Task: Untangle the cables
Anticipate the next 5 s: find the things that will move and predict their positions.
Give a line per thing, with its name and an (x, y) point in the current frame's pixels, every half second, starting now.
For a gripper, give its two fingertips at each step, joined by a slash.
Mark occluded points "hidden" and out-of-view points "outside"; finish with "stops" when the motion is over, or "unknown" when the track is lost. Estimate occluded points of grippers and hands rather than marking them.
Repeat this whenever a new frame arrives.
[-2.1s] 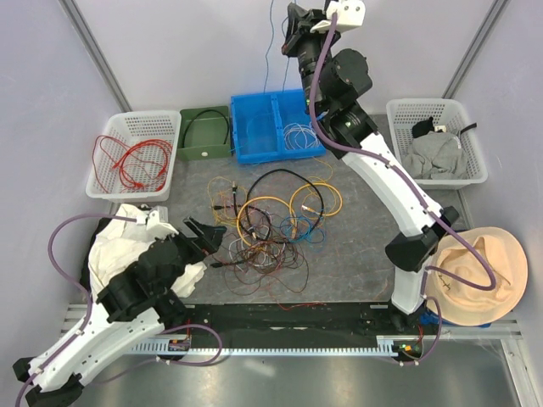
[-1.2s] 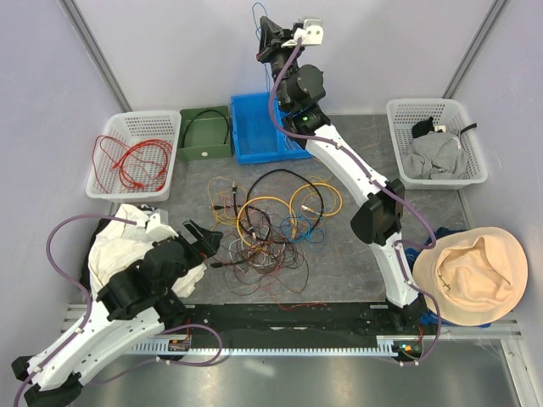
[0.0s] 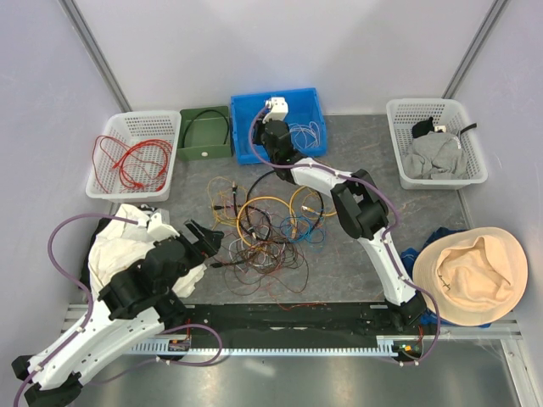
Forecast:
dark blue wire: (299, 228) (299, 228) (299, 228) (299, 228) (299, 228) (299, 228) (299, 228) (299, 228) (300, 227) (303, 213) (305, 194)
light blue wire: (299, 230) (299, 230) (299, 230) (299, 230) (299, 230) (299, 230) (299, 230) (299, 230) (300, 229) (304, 216) (305, 201)
light blue wire: (308, 231) (308, 231) (308, 231) (308, 231) (308, 231) (308, 231) (308, 231) (308, 231) (308, 231) (309, 220) (308, 208)
robot's left gripper: (200, 245)/(221, 233) (204, 245)/(226, 234) (205, 244)/(227, 233) (204, 230)/(227, 221) (224, 206)/(252, 201) (239, 212)/(265, 208) (243, 220)/(268, 217) (243, 218)/(267, 216) (235, 221)/(259, 218) (229, 217)/(252, 215) (254, 193)/(272, 202)
robot's right gripper: (257, 123)/(257, 123) (262, 112)/(272, 112) (259, 123)/(285, 122) (290, 148)/(318, 148) (312, 206)/(340, 205) (328, 211)/(355, 214) (326, 219)/(354, 221) (309, 212)/(331, 214) (297, 223)/(307, 221) (302, 189)/(302, 189) (307, 185)/(307, 185)

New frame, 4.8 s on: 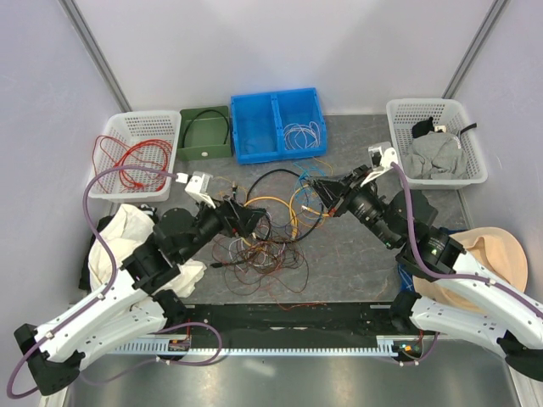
dark blue wire: (306, 192) (302, 199) (302, 204) (305, 218) (308, 245) (307, 250) (307, 245) (315, 199) (309, 203) (318, 200) (332, 205)
light blue wire: (307, 197) (303, 207) (303, 213) (304, 224) (307, 256) (306, 258) (305, 254) (311, 222) (301, 232) (311, 237) (321, 253)
light blue wire: (310, 203) (306, 216) (308, 223) (308, 229) (311, 259) (312, 260) (311, 258) (315, 247) (306, 242) (315, 242) (328, 256)
robot's left gripper: (243, 204)/(264, 209) (267, 187)/(284, 197) (279, 172)/(298, 182) (291, 171)/(291, 171) (278, 166)/(282, 169) (263, 194)/(271, 197) (259, 206)/(266, 209) (254, 202)/(262, 205) (275, 184)/(284, 194) (306, 192)/(315, 207) (311, 190)/(319, 203)
robot's right gripper: (310, 178)/(310, 178) (303, 190)/(303, 190) (305, 199)/(305, 199) (312, 205)/(313, 205) (315, 210)/(332, 199) (314, 252)/(334, 244) (308, 257)/(321, 252) (321, 182)/(321, 182) (317, 170)/(317, 170) (321, 165)/(321, 165) (325, 170)/(325, 170)

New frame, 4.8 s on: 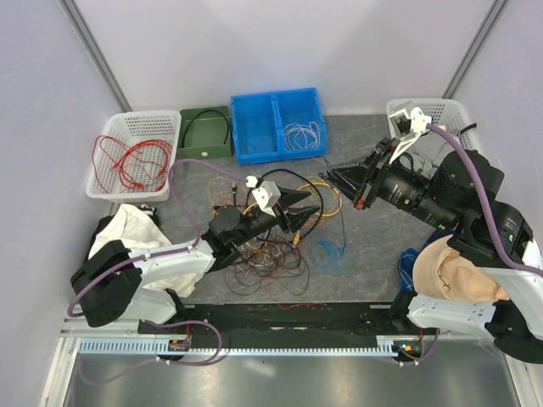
dark blue wire: (335, 208) (325, 201) (321, 199) (313, 206) (283, 185) (262, 167) (267, 172) (267, 180) (271, 190) (275, 165) (263, 134)
light blue wire: (329, 253) (304, 254) (299, 254) stops
light blue wire: (331, 259) (321, 251) stops
robot's left gripper: (311, 193)/(320, 205) (295, 184)/(308, 207) (308, 201)/(318, 224) (326, 206)/(326, 206) (289, 120)/(289, 120) (291, 132)/(291, 132) (295, 142)/(295, 142) (297, 153)/(297, 153) (287, 159)/(292, 163) (226, 182)/(257, 189) (196, 216)/(224, 212)
robot's right gripper: (322, 169)/(322, 169) (332, 167)/(332, 167) (325, 170)/(325, 170) (324, 176)/(324, 176) (339, 212)/(359, 201) (308, 209)/(325, 196) (306, 189)/(320, 173) (272, 177)/(286, 161) (273, 166)/(273, 166) (304, 143)/(304, 143) (283, 114)/(283, 114)

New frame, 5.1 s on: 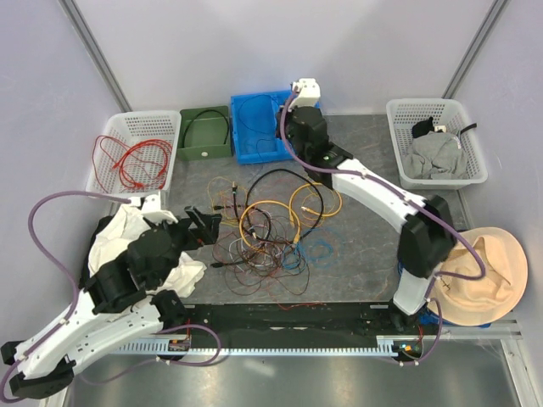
dark blue wire: (259, 129) (253, 118) (253, 121) (254, 125) (256, 130) stops
light blue wire: (296, 256) (296, 256) (296, 256) (296, 256) (296, 256) (296, 256) (295, 257) (298, 249) (310, 207) (282, 164) (268, 131)
light blue wire: (319, 251) (319, 251) (319, 251) (319, 251) (319, 251) (319, 251) (319, 251) (319, 252) (321, 237) (325, 239) (327, 245)
robot's left gripper: (193, 218)/(220, 214) (182, 224)/(209, 218) (183, 223)/(212, 216) (184, 222)/(213, 216) (199, 228)/(225, 223) (225, 235)/(251, 232) (226, 242)/(251, 238) (226, 244)/(250, 239) (227, 239)/(250, 235) (229, 225)/(248, 224) (225, 224)/(244, 223)
robot's right gripper: (279, 113)/(279, 113) (272, 99)/(272, 99) (272, 101)/(272, 101) (267, 121)/(291, 118) (310, 142)/(336, 146) (310, 221)/(333, 220) (288, 252)/(308, 247) (299, 242)/(299, 242) (311, 160)/(311, 160) (284, 134)/(284, 134) (285, 103)/(285, 103)

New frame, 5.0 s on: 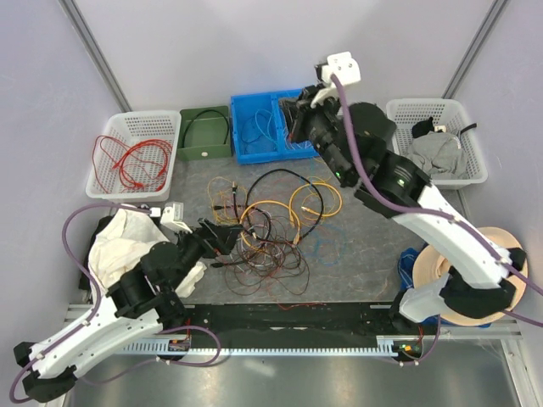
light blue wire: (268, 128) (266, 121) (263, 115) (257, 100) (254, 85) (256, 97) (257, 122) (257, 129) stops
robot's left gripper: (220, 226)/(241, 224) (196, 238)/(216, 231) (196, 234)/(219, 227) (194, 231)/(218, 224) (194, 231)/(218, 225) (196, 232)/(221, 225) (191, 227)/(218, 220) (188, 215)/(215, 210) (226, 221)/(252, 220) (239, 231)/(262, 229) (239, 233)/(261, 232)
robot's right gripper: (284, 99)/(284, 99) (271, 100)/(271, 100) (269, 93)/(269, 93) (261, 79)/(261, 79) (260, 64)/(260, 64) (259, 76)/(259, 76) (251, 98)/(272, 97) (269, 119)/(296, 118) (303, 205)/(329, 202) (328, 223)/(350, 225) (343, 240)/(346, 241)

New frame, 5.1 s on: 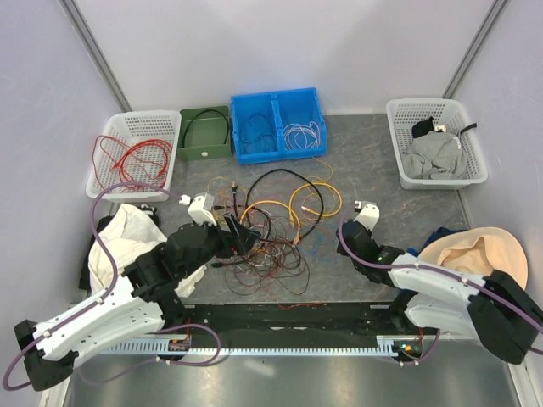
light blue wire: (324, 243) (306, 209) (280, 155) (263, 128) (261, 118) (257, 122) (258, 131) stops
robot's left gripper: (237, 234)/(258, 233) (230, 235)/(251, 232) (225, 232)/(245, 229) (211, 233)/(231, 229) (196, 230)/(214, 226) (193, 227)/(213, 222) (191, 224)/(212, 219) (185, 220)/(209, 213) (222, 226)/(250, 224) (260, 229)/(283, 229) (276, 222)/(286, 222)
robot's right gripper: (343, 237)/(343, 237) (340, 152)/(340, 152) (309, 107)/(309, 107) (281, 105)/(281, 105) (273, 93)/(273, 93) (271, 95)/(271, 95) (263, 104)/(288, 104) (286, 122)/(315, 121) (303, 223)/(327, 219) (314, 219)/(338, 216) (322, 220)/(347, 217)

